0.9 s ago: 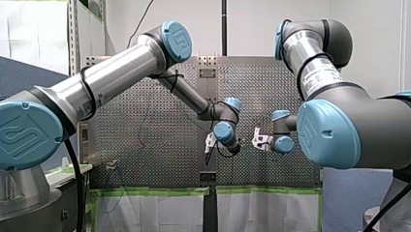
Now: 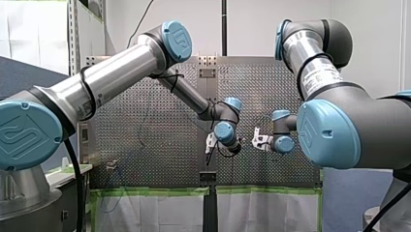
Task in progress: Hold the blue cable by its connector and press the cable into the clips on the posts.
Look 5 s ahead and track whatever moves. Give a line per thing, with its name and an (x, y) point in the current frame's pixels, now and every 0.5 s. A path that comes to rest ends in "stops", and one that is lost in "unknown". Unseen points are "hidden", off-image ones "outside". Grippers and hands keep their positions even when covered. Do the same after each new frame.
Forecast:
robot's left gripper: (238, 148) (231, 139) (227, 126) (223, 119) (217, 113) (208, 108) (198, 104) (195, 98) stops
robot's right gripper: (266, 144) (266, 145) (267, 145) (267, 145) (268, 146) (272, 138) (273, 118) (272, 110) stops

